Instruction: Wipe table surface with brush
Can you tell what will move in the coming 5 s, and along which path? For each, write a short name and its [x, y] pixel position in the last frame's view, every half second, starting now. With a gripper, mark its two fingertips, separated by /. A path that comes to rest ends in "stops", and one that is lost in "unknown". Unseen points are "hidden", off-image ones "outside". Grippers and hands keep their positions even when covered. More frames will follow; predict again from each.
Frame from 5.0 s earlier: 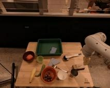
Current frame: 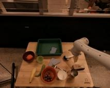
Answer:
robot's right gripper: [74, 61]/[69, 51] [74, 61]/[69, 52] [74, 61]/[69, 52] [74, 61]/[69, 53] [74, 61]/[69, 53] [75, 61]/[70, 52] [74, 61]/[70, 52] [72, 59]/[71, 55] [72, 57]/[72, 56] [72, 55]/[72, 55] [71, 55]/[71, 55]

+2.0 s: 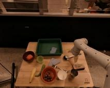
white dish brush with black bristles: [72, 57] [72, 57] [72, 57] [72, 57] [72, 56] [72, 56] [70, 57] [71, 57] [72, 58] [71, 57] [70, 56]
robot's right gripper: [74, 61]/[69, 53] [75, 61]/[70, 52] [74, 61]/[70, 52] [72, 59]/[71, 55] [72, 57]/[72, 56] [72, 55]/[72, 55] [71, 55]/[71, 55] [70, 57]/[70, 56] [72, 57]/[72, 57] [75, 54]/[75, 54] [72, 53]/[71, 52]

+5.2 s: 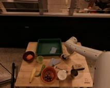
white dish brush with black bristles: [69, 55] [72, 55] [76, 55] [75, 54] [71, 56] [74, 58] [75, 57] [73, 54] [71, 57] [74, 59] [77, 59]
robot's right gripper: [70, 54]/[70, 54] [73, 58]/[72, 57] [79, 56]/[79, 55] [76, 53]/[76, 52] [71, 55]/[71, 54] [75, 58]/[75, 57] [78, 55]/[78, 54] [74, 53]/[74, 52] [71, 56]/[71, 55] [76, 58]/[75, 58] [78, 56]/[77, 55]

